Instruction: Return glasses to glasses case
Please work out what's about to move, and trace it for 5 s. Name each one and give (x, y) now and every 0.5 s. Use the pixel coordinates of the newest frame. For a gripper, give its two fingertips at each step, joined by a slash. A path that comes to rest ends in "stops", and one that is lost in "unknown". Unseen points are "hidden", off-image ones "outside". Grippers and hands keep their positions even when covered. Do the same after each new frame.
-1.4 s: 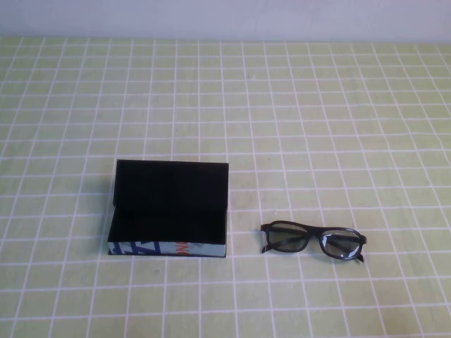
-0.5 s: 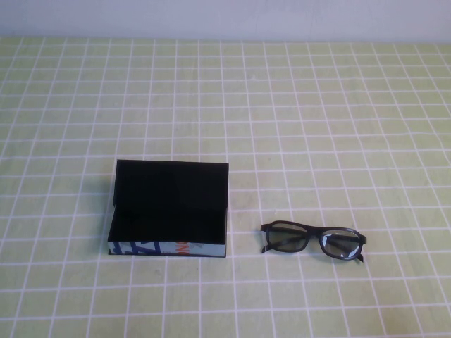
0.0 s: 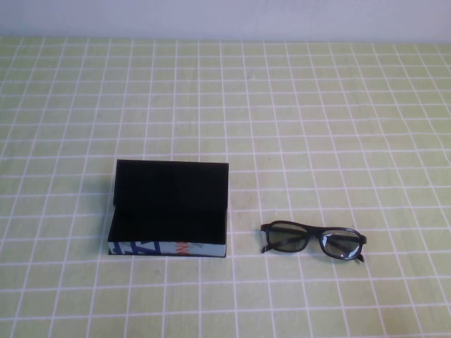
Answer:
robot's right gripper: outside outside outside (450, 289)/(450, 289) (424, 288)/(424, 288) (318, 271)/(318, 271) (322, 244)/(322, 223) (314, 235)/(315, 213) (312, 244)/(312, 223) (313, 243)/(313, 230) (316, 239)/(316, 235)

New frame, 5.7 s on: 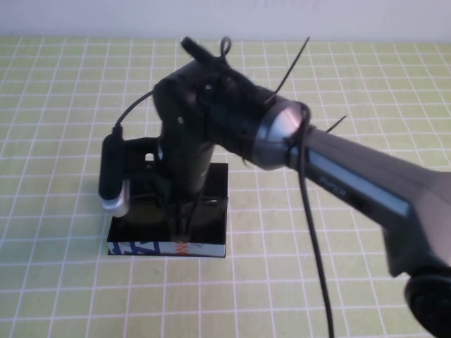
black-framed glasses: (173, 213) (170, 217) (169, 223) stops
robot's left gripper: outside outside outside outside outside outside outside outside (65, 294)/(65, 294) (139, 261)/(139, 261) (148, 260)/(148, 260)
robot's right gripper: (174, 213)/(174, 209) (169, 219)/(169, 214) (171, 228)/(171, 224) (169, 233)/(169, 225) (173, 228)/(175, 204) (181, 147)/(182, 144) (214, 122)/(214, 122) (232, 108)/(232, 108) (227, 127)/(227, 127) (223, 136)/(223, 136) (233, 129)/(233, 129)

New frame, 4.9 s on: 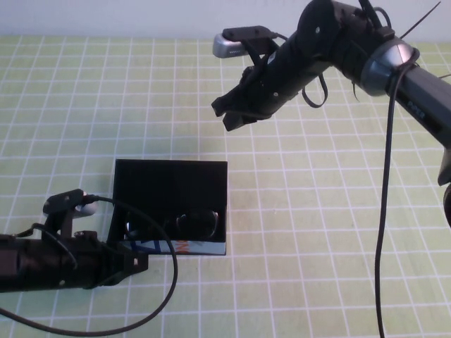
black glasses case: (169, 208) (169, 208) (168, 209) (167, 211) (167, 218) (167, 227) stops
robot's left gripper: (147, 261)/(147, 261) (146, 256)/(146, 256) (146, 256)/(146, 256) (146, 256)/(146, 256) (144, 257)/(144, 257) (128, 252)/(128, 252) (24, 203)/(24, 203) outside stops
robot's right gripper: (229, 124)/(229, 124) (232, 159)/(232, 159) (221, 172)/(221, 172) (212, 166)/(212, 166) (206, 203)/(206, 203) (211, 232)/(211, 232) (215, 197)/(215, 197) (285, 189)/(285, 189) (369, 254)/(369, 254) (384, 314)/(384, 314) outside

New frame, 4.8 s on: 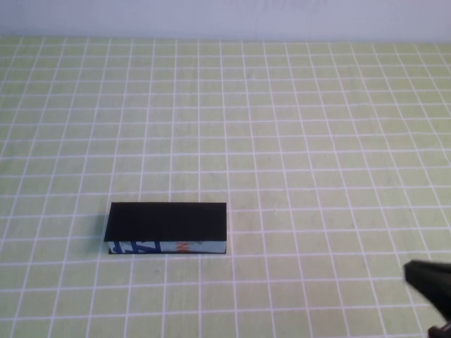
robot's right gripper: (407, 273)/(407, 273) outside outside outside stops

